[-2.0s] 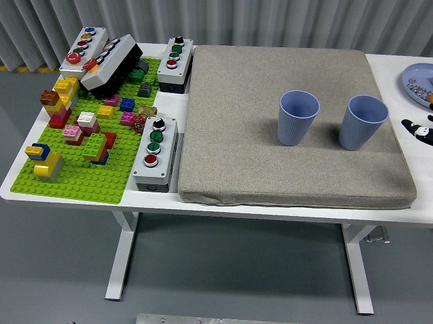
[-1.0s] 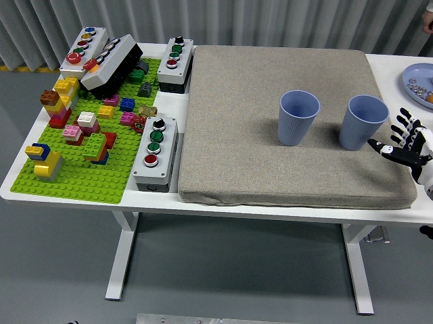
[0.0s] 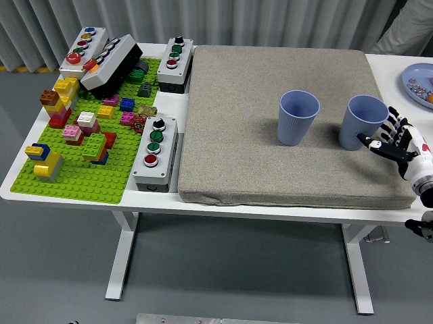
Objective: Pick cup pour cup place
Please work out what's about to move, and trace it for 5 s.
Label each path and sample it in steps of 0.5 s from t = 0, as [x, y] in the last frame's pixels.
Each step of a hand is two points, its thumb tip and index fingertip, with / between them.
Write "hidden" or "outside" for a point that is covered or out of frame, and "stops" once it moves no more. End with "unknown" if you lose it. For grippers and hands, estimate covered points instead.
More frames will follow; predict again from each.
blue ribbed plastic cup: [362, 122] [362, 122] [362, 122] [362, 122] [361, 122] [358, 123] [358, 122] [361, 117] [357, 108] [351, 94] [346, 86]
right robot hand: [359, 136]/[390, 108] [353, 130]/[384, 107] [348, 128]/[379, 106] [346, 126]/[375, 105] [344, 124]/[371, 105] [341, 126]/[367, 106] [342, 124]/[367, 104] [346, 119]/[371, 100] [340, 113]/[364, 88] [332, 105]/[356, 74] [328, 103]/[347, 66]

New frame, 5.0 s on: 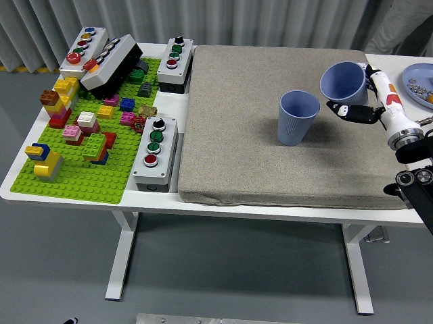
blue ribbed plastic cup: [346, 86] [341, 87] [339, 88] [338, 86] [338, 85] [337, 82] [335, 79] [334, 79] [333, 80] [330, 81] [329, 81]
right robot hand: [328, 103]/[347, 66] [325, 107]/[339, 65] [325, 109]/[335, 65] [325, 107]/[330, 64] [326, 106]/[329, 63] [325, 103]/[328, 59] [324, 101]/[326, 55] [323, 101]/[325, 56] [323, 102]/[323, 57] [322, 103]/[318, 57] [322, 103]/[316, 58]

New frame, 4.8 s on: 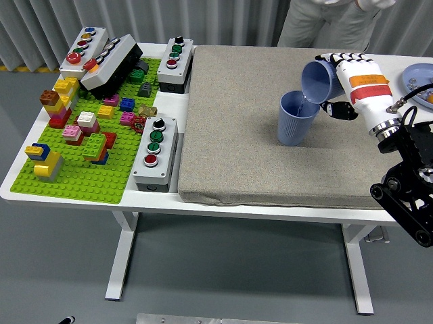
blue ribbed plastic cup: [329, 81] [329, 81] [329, 81] [327, 82] [327, 81] [327, 81] [360, 79] [385, 86] [374, 112] [367, 121] [362, 123]
right robot hand: [321, 103]/[316, 58] [322, 103]/[316, 58] [323, 102]/[315, 58] [322, 104]/[312, 59] [323, 103]/[311, 59] [323, 103]/[312, 59] [347, 94]/[357, 59] [366, 91]/[393, 67] [357, 112]/[385, 94] [349, 122]/[376, 103] [344, 124]/[372, 105]

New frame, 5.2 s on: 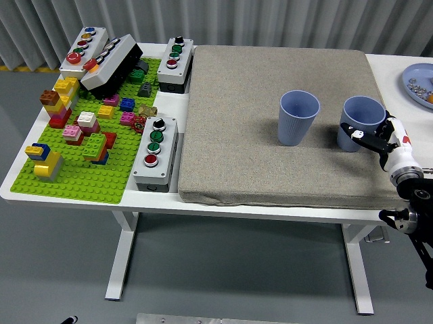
right robot hand: [342, 125]/[369, 105] [344, 126]/[372, 105] [344, 126]/[372, 105] [346, 127]/[374, 106] [347, 129]/[376, 107] [353, 134]/[383, 108] [369, 140]/[396, 109] [392, 97]/[425, 68] outside outside [432, 30]/[426, 43]

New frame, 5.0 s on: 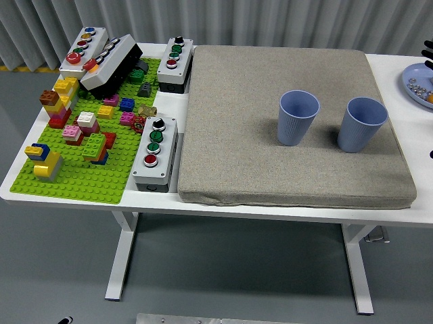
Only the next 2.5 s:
right robot hand: [432, 30]/[426, 43] [432, 10]/[420, 19] [430, 11]/[414, 22] [427, 14]/[410, 25] [427, 12]/[410, 23] [431, 11]/[414, 22]

